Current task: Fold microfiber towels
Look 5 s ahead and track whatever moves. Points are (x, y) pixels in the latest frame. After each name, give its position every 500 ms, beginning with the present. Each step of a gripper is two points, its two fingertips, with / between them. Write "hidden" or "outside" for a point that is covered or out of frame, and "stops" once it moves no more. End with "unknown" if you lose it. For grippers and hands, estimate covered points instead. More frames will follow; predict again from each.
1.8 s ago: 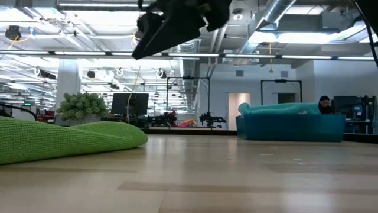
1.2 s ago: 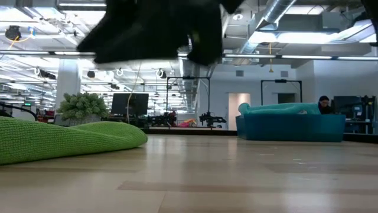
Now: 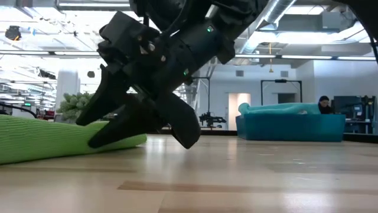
green microfiber towel: (56, 138) (55, 138) (54, 137) (56, 131) (82, 110) (148, 82) (193, 59) (243, 56) (256, 57) (265, 70) (269, 96)
robot's left gripper: outside outside outside outside outside outside (31, 34)/(42, 24) (109, 44)/(120, 40) (145, 35)/(154, 32) (156, 33)/(165, 31) (156, 37)/(164, 36)
robot's right gripper: (92, 145)/(79, 122) (104, 148)/(91, 128) (104, 142)/(100, 136) (108, 136)/(107, 135) (119, 87)/(119, 86) (148, 49)/(148, 49) (192, 28)/(192, 28) (241, 32)/(241, 32) (256, 34)/(256, 34) (265, 47)/(265, 47) (268, 76)/(268, 76)

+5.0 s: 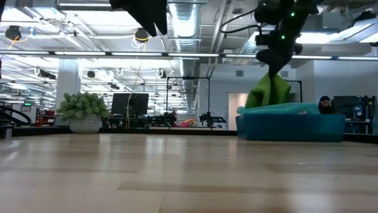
green microfiber towel: (269, 96) (277, 94) (283, 95) (287, 98) (289, 98) (290, 98) (288, 100) (281, 99) (279, 100) stops
robot's left gripper: (156, 37)/(164, 36) (155, 38)/(164, 36) (155, 38)/(163, 36) (158, 39)/(166, 37) (158, 39)/(166, 37) (158, 39)/(166, 37) (157, 39)/(165, 37) (157, 39)/(165, 38) (156, 40)/(164, 38) (156, 40)/(164, 39) (150, 42)/(157, 41)
robot's right gripper: (268, 76)/(268, 76) (282, 77)/(282, 77) (287, 78)/(286, 78) (296, 85)/(294, 84) (299, 86)/(289, 82) (285, 89)/(271, 83) (276, 107)/(266, 102) (250, 100)/(250, 99) (249, 107)/(248, 106) (255, 101)/(250, 94) (258, 69)/(254, 63)

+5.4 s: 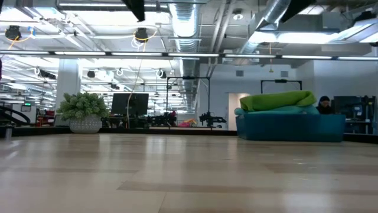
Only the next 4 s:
robot's left gripper: (143, 24)/(144, 24) (121, 12)/(121, 12) (92, 14)/(92, 14) (88, 24)/(88, 24) (93, 46)/(93, 46) (101, 57)/(101, 57) (100, 62)/(100, 62) stops
robot's right gripper: (280, 24)/(280, 24) outside outside (303, 21)/(303, 21) (290, 51)/(290, 52) (289, 57)/(289, 59) stops

